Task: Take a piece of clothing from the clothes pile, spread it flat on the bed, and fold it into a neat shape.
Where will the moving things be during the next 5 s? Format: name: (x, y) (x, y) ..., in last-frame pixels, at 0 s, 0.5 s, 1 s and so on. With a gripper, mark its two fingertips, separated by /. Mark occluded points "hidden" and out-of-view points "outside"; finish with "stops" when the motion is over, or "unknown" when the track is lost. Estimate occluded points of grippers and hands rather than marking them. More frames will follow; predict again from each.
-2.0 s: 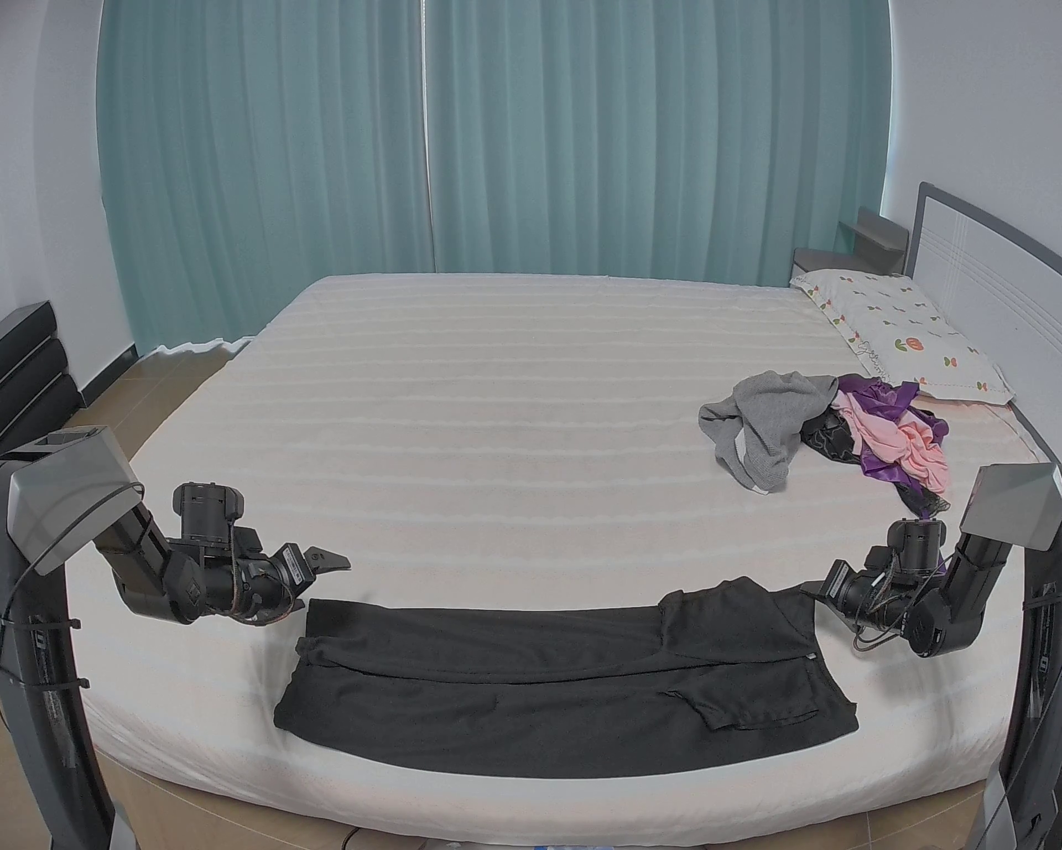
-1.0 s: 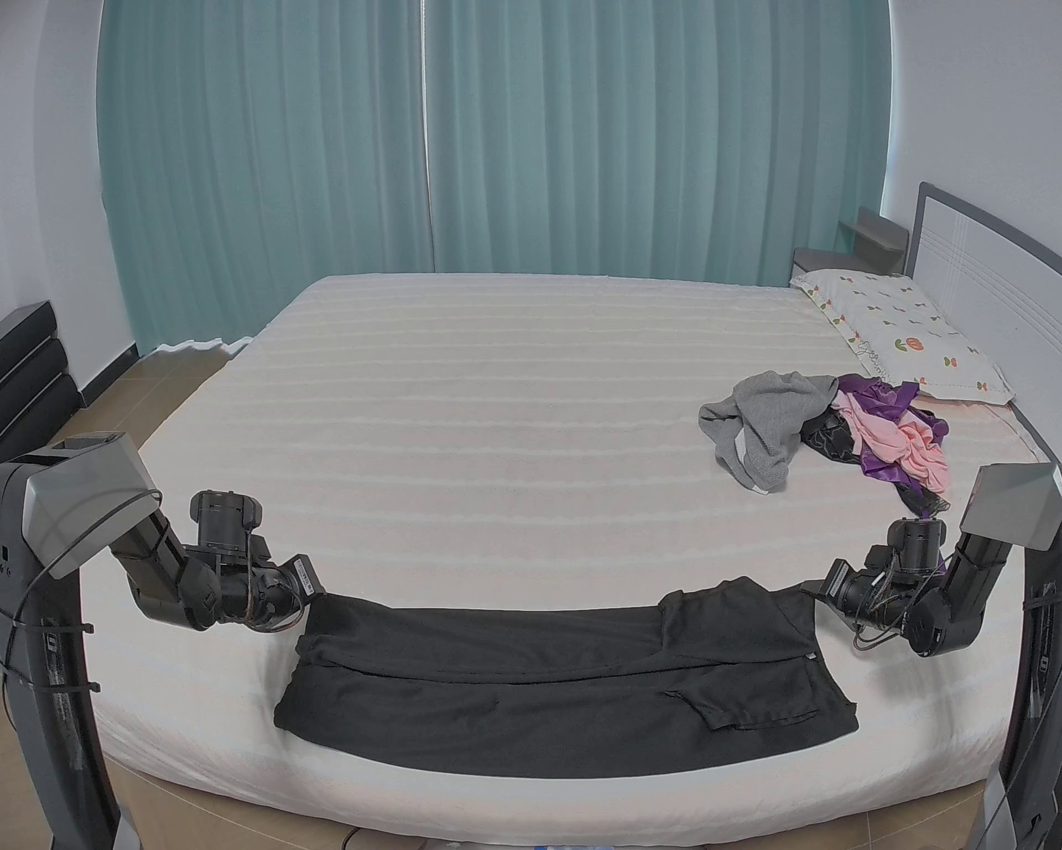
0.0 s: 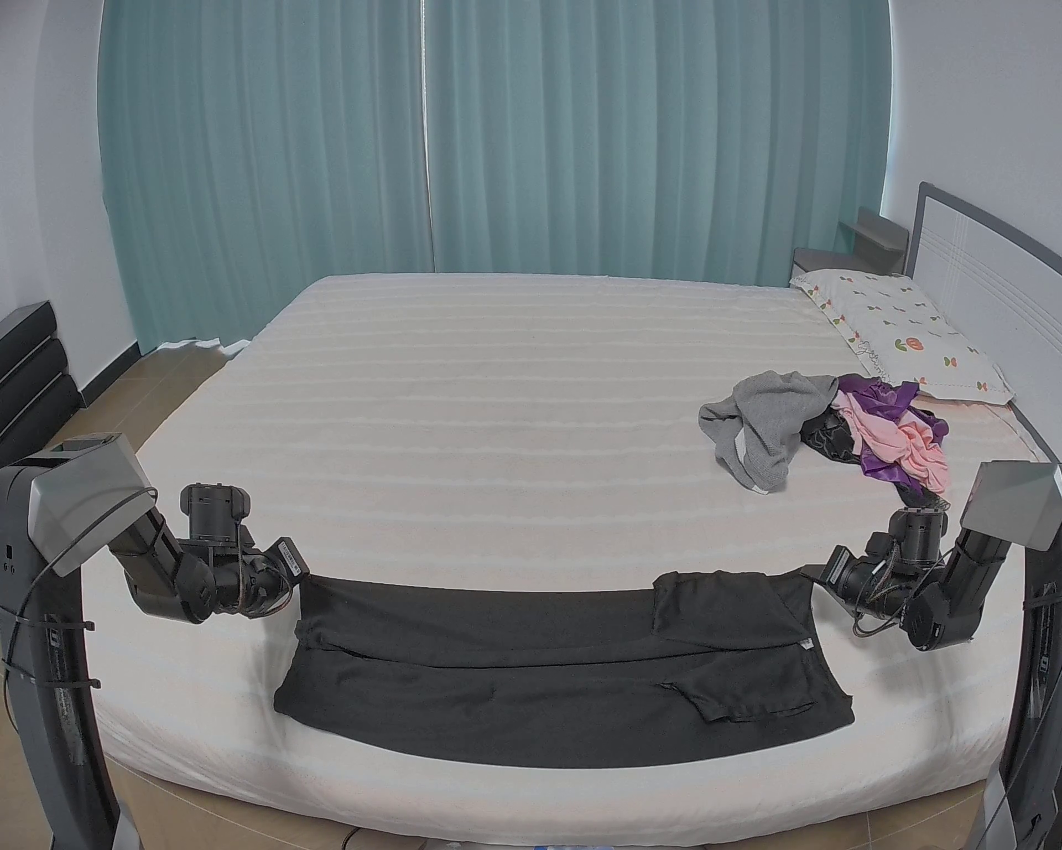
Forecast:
robot's left gripper: (303, 577)/(306, 575) (287, 594)/(324, 563) (278, 591)/(319, 544) (326, 599)/(368, 544) (323, 631)/(372, 583) (301, 632)/(352, 589) (296, 614)/(345, 567) (303, 610)/(349, 560) stops
robot's right gripper: (806, 573)/(809, 575) (791, 564)/(818, 591) (799, 553)/(828, 591) (798, 562)/(827, 601) (797, 563)/(827, 602) (799, 561)/(829, 599) (760, 583)/(798, 611) (749, 600)/(789, 621) (779, 616)/(781, 618) (794, 618)/(796, 619) (802, 640)/(804, 641)

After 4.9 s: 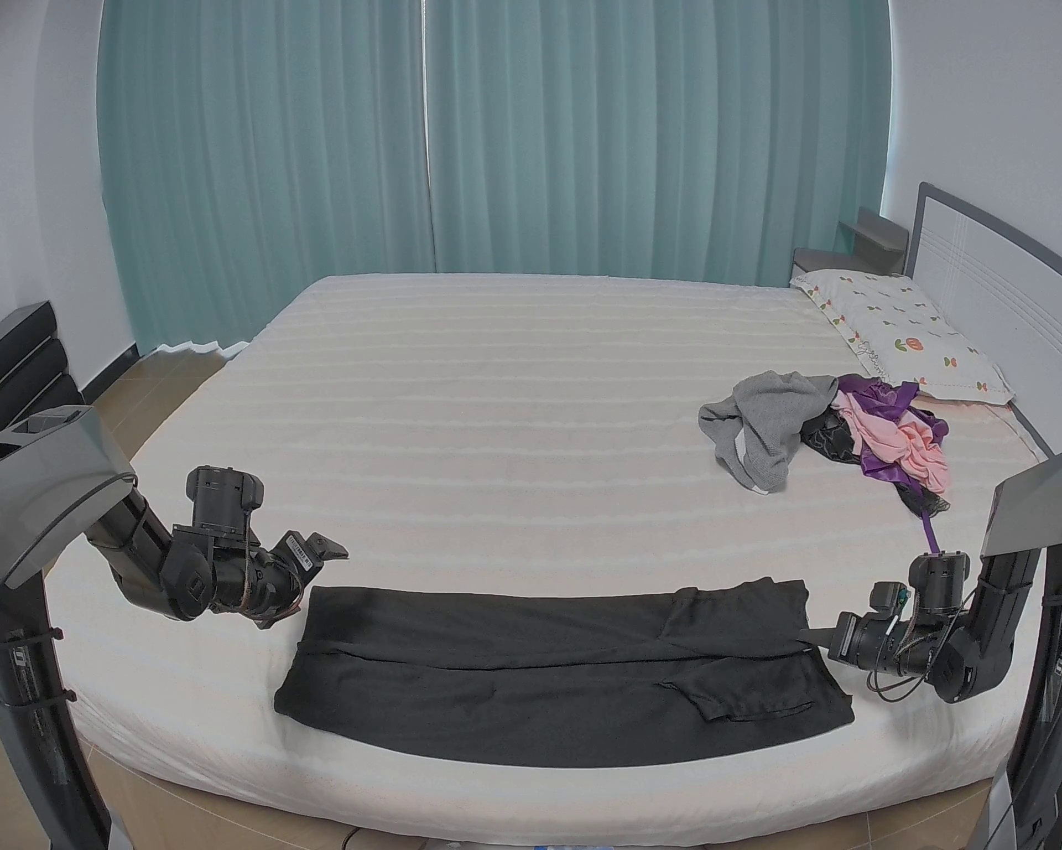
black garment: (569, 672) (569, 674) (569, 674) (569, 674) (569, 674) (569, 674) (569, 674) (567, 664) (563, 642) (561, 632) (563, 641)
robot's left gripper: (298, 607)/(344, 556) (297, 615)/(344, 565) (291, 639)/(346, 598) (303, 640)/(342, 613) (316, 616)/(319, 613) (312, 604)/(315, 601) (310, 603)/(313, 601) (308, 583)/(311, 580) (289, 486)/(291, 483) (290, 501)/(292, 498) (291, 520)/(293, 517)
robot's right gripper: (802, 636)/(804, 637) (800, 646)/(808, 649) (791, 628)/(833, 646) (786, 635)/(829, 651) (781, 644)/(827, 660) (769, 640)/(816, 661) (790, 645)/(792, 646) (793, 591)/(796, 592) (800, 507)/(802, 509) (800, 497)/(802, 499) (800, 512)/(802, 514)

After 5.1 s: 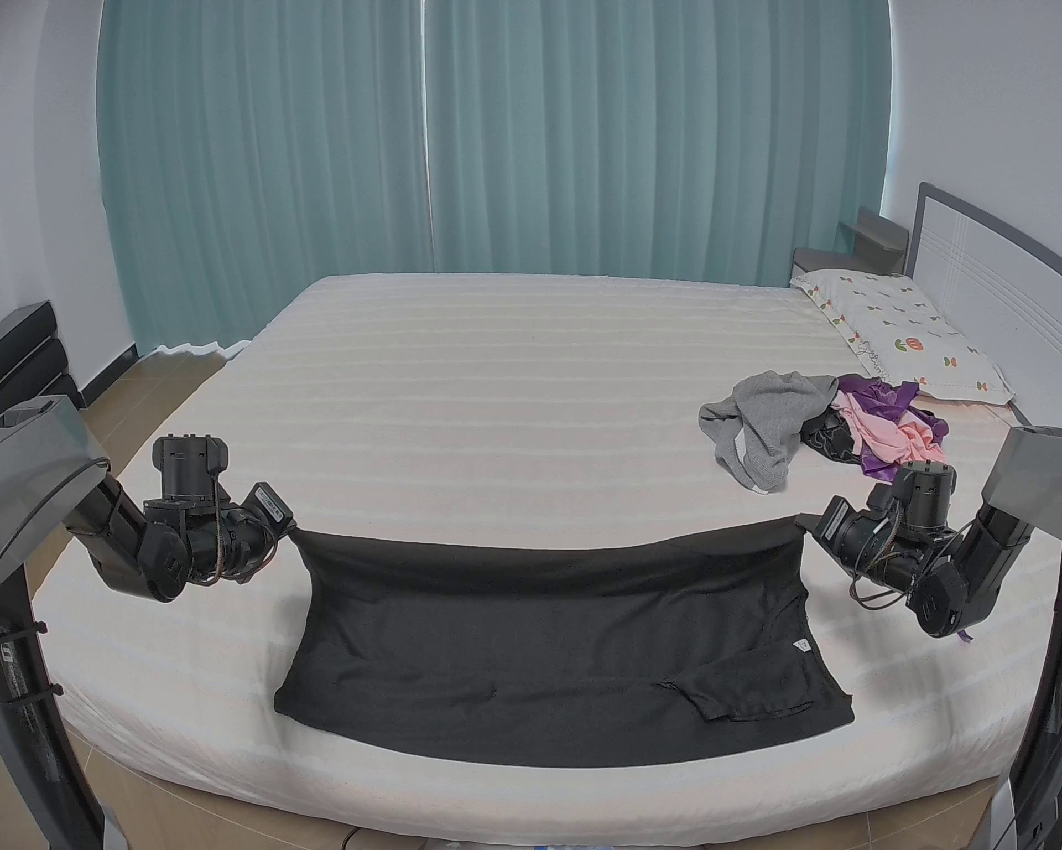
black garment: (564, 646) (568, 667) stops
robot's left gripper: (290, 528)/(293, 525) (294, 588)/(296, 586) (295, 617)/(298, 615) (296, 630)/(298, 627) (273, 638)/(320, 593) (286, 597)/(331, 550) (312, 588)/(325, 578) (310, 576)/(312, 573) (307, 579)/(309, 577) (307, 581)/(310, 579) (292, 597)/(326, 562)
robot's right gripper: (801, 522)/(803, 524) (799, 600)/(802, 601) (801, 628)/(803, 629) (803, 643)/(805, 644) (790, 603)/(832, 626) (791, 568)/(827, 603) (786, 575)/(822, 609) (784, 575)/(821, 609) (780, 577)/(811, 605) (798, 585)/(800, 587) (783, 570)/(814, 602)

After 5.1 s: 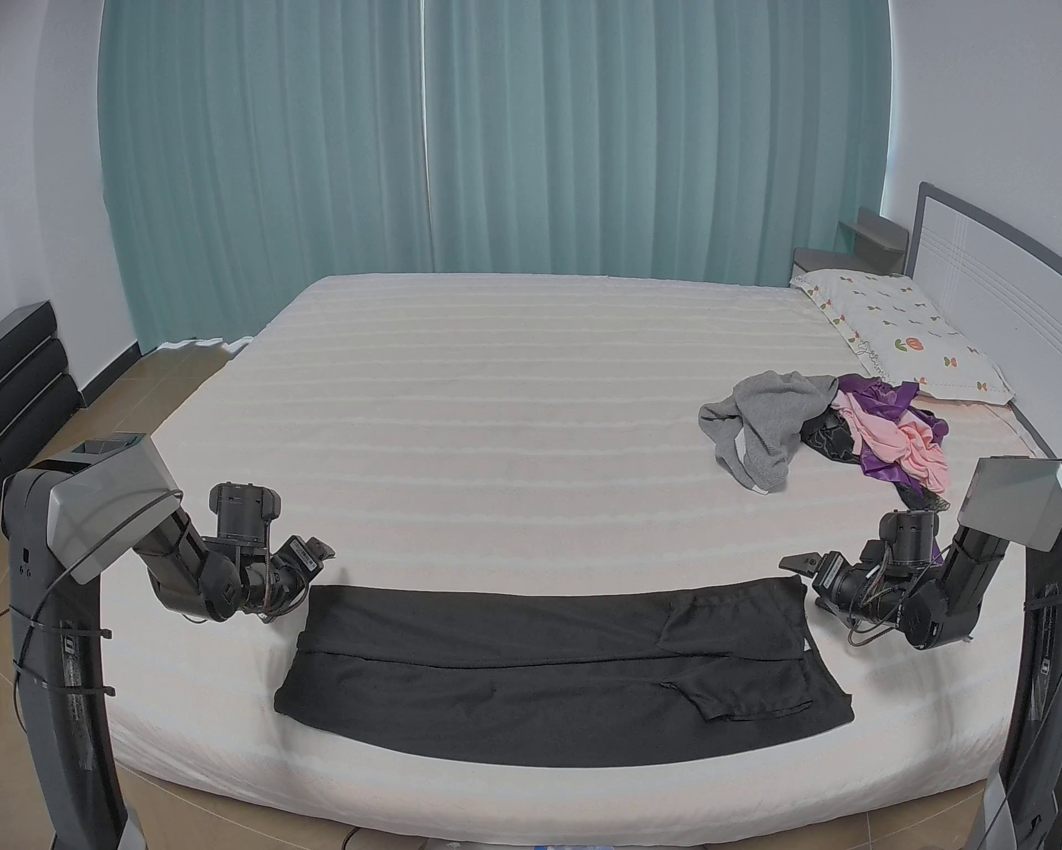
black garment: (568, 671) (568, 657) (568, 643) (568, 634) (568, 634) (568, 634) (568, 634) (567, 628) (563, 615) (546, 616) (513, 618)
robot's left gripper: (287, 600)/(329, 556) (284, 606)/(327, 558) (295, 608)/(341, 565) (302, 601)/(351, 575) (310, 612)/(362, 596) (335, 612)/(349, 609) (332, 611)/(337, 610) (333, 608)/(338, 606) (340, 593)/(345, 591) (350, 583)/(355, 580) (371, 559)/(377, 557)

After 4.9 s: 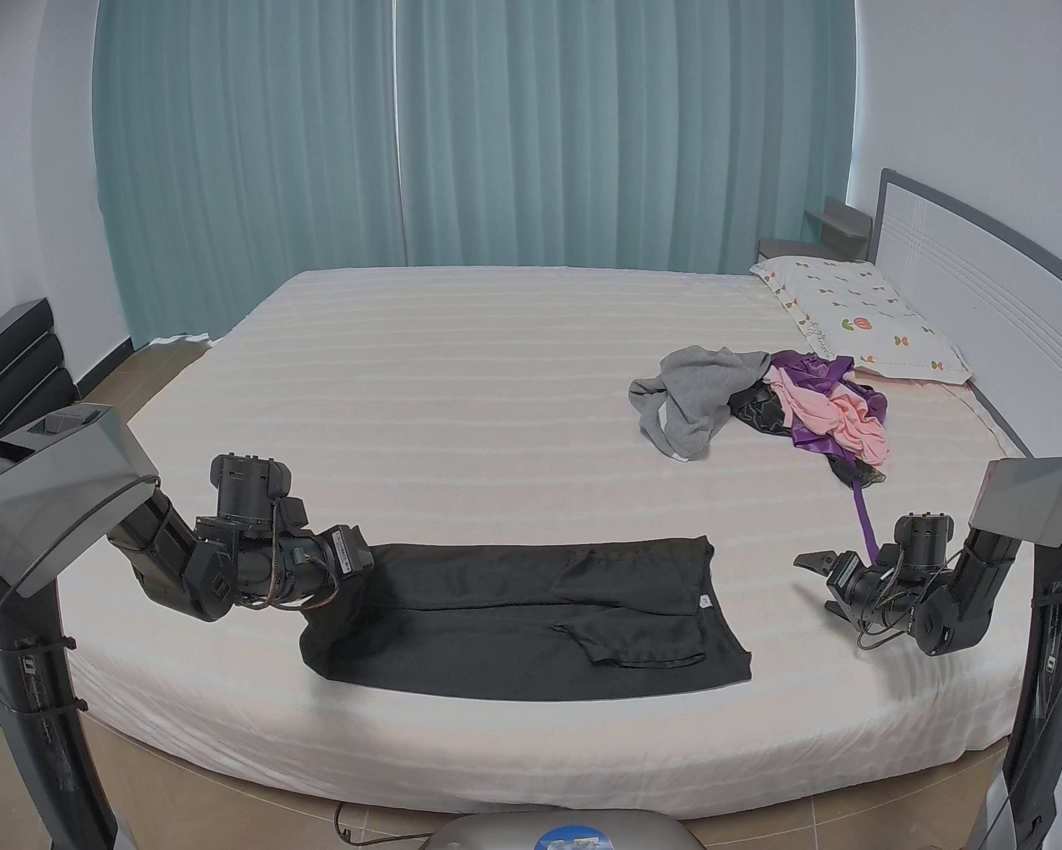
black garment: (519, 618) (486, 621) (467, 627) (448, 632) (449, 632) (449, 632) (462, 633) (521, 635) (581, 637) (629, 639) (629, 640)
robot's left gripper: (364, 564)/(370, 562) (416, 544)/(422, 541) (463, 545)/(470, 543) (501, 558)/(511, 554) (486, 577)/(561, 548) (441, 586)/(508, 543) (388, 611)/(438, 556) (369, 613)/(414, 556) (373, 616)/(417, 560) stops
robot's right gripper: (799, 564)/(828, 606) (799, 564)/(829, 606) (798, 565)/(828, 607) (798, 565)/(828, 607) (798, 565)/(828, 607) (797, 565)/(828, 607) (789, 569)/(820, 610) (750, 585)/(785, 621) (707, 611)/(746, 639) (712, 628)/(753, 651) (745, 659)/(748, 660)

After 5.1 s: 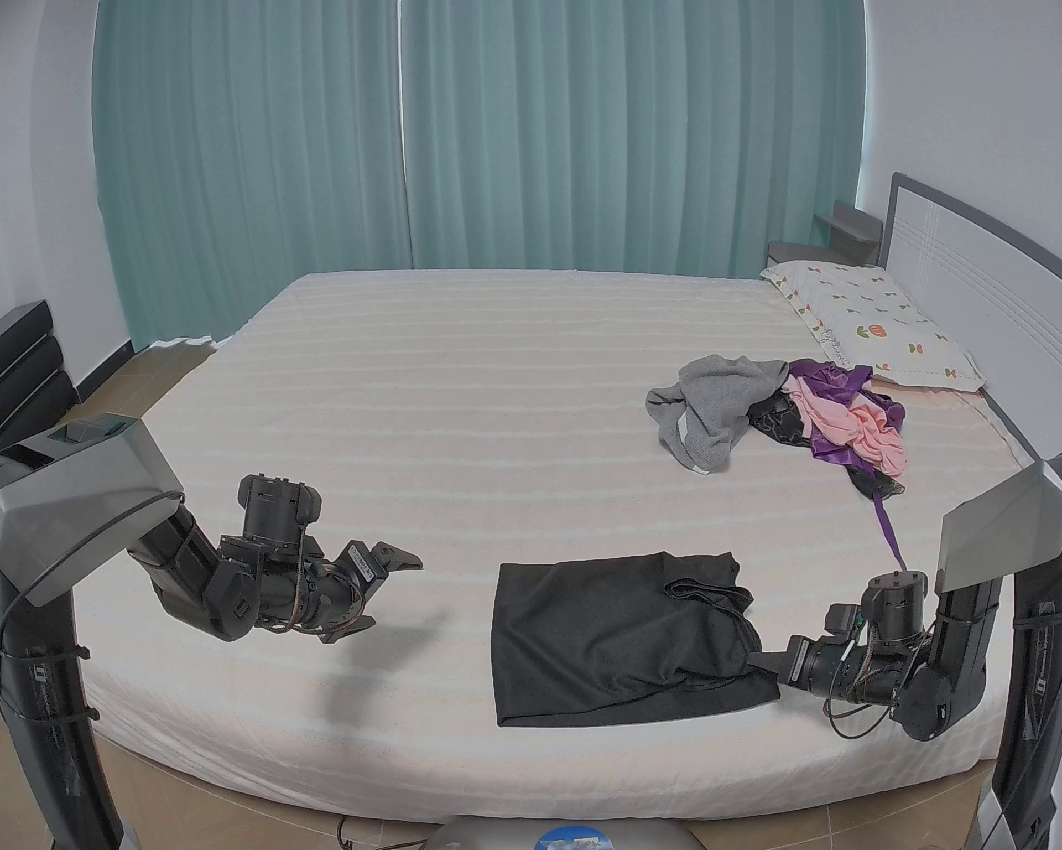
robot's left gripper: (373, 620)/(419, 567) (373, 620)/(419, 566) (373, 619)/(419, 565) (372, 620)/(418, 566) (374, 621)/(420, 567) (374, 622)/(421, 568) (374, 622)/(421, 569) (375, 620)/(421, 567) (387, 610)/(434, 557) (461, 582)/(515, 536) (487, 584)/(542, 541)
robot's right gripper: (752, 659)/(754, 660) (773, 668)/(776, 669) (752, 644)/(794, 656) (692, 602)/(740, 618) (643, 595)/(691, 616) (677, 556)/(725, 583) (714, 528)/(757, 559) (713, 552)/(733, 565) (739, 557)/(741, 559) stops

